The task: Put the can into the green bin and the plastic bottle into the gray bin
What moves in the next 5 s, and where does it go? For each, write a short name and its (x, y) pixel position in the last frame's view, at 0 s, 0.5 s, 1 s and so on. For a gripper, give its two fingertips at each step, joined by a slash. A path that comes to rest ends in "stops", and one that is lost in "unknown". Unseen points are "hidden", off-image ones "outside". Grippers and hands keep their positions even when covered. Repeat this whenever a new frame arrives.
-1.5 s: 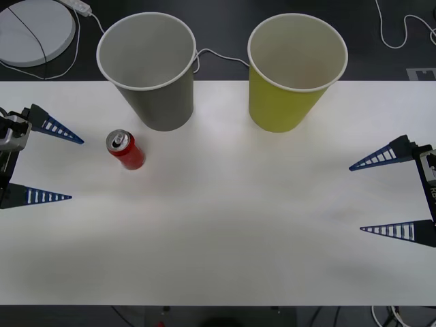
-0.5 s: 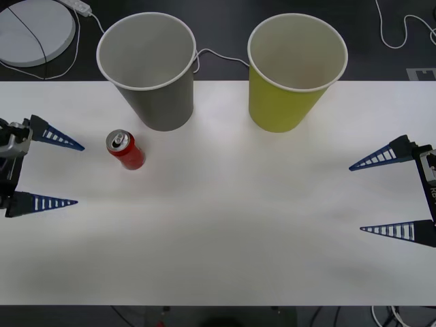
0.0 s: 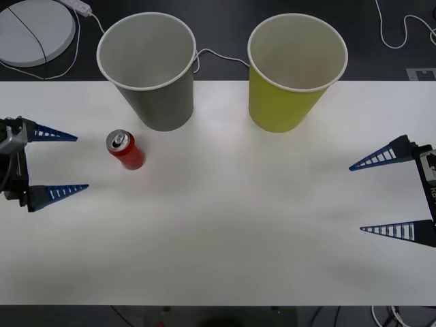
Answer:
robot's left gripper: (87, 186)/(78, 142) (93, 180)/(76, 145) (97, 181)/(76, 147) (107, 178)/(85, 147) (120, 175)/(97, 146) (133, 170)/(109, 143) (144, 162)/(119, 136) (153, 157)/(128, 132) (147, 149)/(138, 139) (148, 147)/(142, 141) (138, 152)/(133, 145)

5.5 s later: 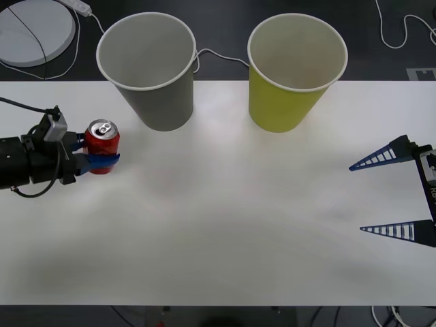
red soda can: (102, 146) (83, 139) (67, 131) (96, 100) (151, 65) (221, 29) (278, 3) (302, 4) (314, 19) (298, 69) (288, 81)
robot's left gripper: (118, 152)/(114, 144) (100, 148)/(96, 139) (86, 143)/(83, 133) (106, 120)/(103, 108) (165, 70)/(161, 58) (236, 30)/(230, 20) (307, 10)/(299, 0) (333, 11)/(325, 1) (340, 19)/outside (344, 19)/outside (281, 30)/outside

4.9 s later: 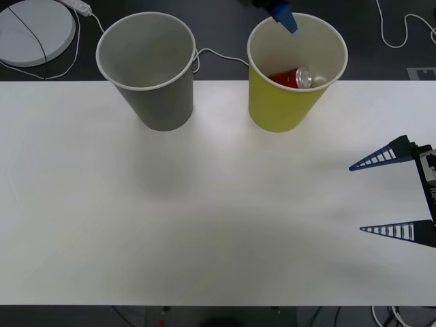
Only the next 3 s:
robot's left gripper: (291, 28)/outside (211, 44)/(193, 5) (155, 86)/(150, 40) (108, 125)/(107, 77) (76, 165)/(81, 114) (67, 194)/(76, 142) (72, 203)/(81, 151)

